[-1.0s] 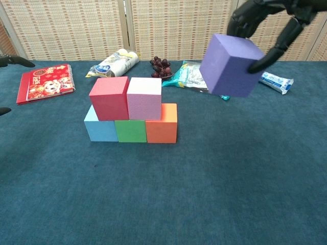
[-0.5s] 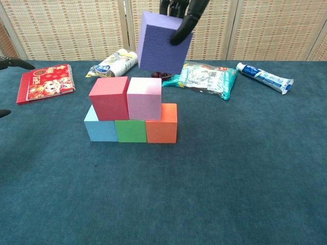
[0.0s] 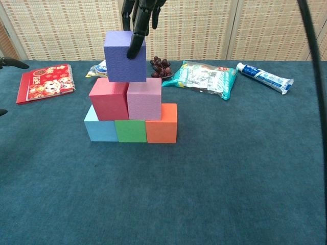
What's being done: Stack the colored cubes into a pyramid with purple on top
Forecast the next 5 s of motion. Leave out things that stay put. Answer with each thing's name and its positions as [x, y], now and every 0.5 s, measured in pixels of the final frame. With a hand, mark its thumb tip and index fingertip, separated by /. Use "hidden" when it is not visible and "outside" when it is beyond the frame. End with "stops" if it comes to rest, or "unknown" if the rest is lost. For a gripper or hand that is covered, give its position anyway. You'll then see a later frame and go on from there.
purple cube: [125, 56] [123, 62] [119, 65] [118, 67] [120, 68] stops
left robot hand: [7, 111]/[29, 67] [3, 113]/[25, 70] [1, 115]/[22, 72] [0, 116]/[20, 73] [0, 117]/[19, 74] [0, 118]/[20, 75] [0, 119]/[21, 75] [2, 118]/[24, 76] [21, 131]/[47, 94] [34, 148]/[62, 109] [36, 158]/[64, 121]
right robot hand: [130, 57]/[127, 34] [128, 63]/[125, 40] [122, 66]/[120, 43] [121, 68]/[120, 45] [123, 71]/[121, 47] [125, 73]/[124, 48] [126, 73]/[117, 35] [132, 58]/[123, 19] [193, 66]/[173, 26] [227, 111]/[198, 73] [222, 139]/[194, 104]

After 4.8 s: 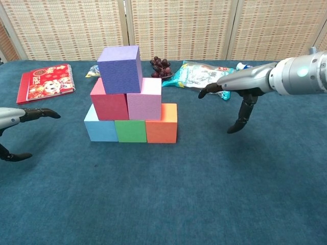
left robot hand: [32, 155]/[60, 117] [43, 163]/[71, 126] [54, 163]/[82, 128] [60, 165]/[86, 129] [55, 161]/[83, 124] [53, 147]/[82, 107] [58, 144]/[88, 104] [64, 144]/[92, 105] stops
right robot hand: [228, 132]/[199, 97] [214, 149]/[185, 115] [208, 153]/[180, 118] [202, 153]/[176, 119] [208, 146]/[181, 112] [203, 132]/[175, 96] [191, 132]/[164, 95] [185, 134]/[159, 97] [184, 135]/[158, 97] [184, 136]/[159, 97] [190, 133]/[164, 95]

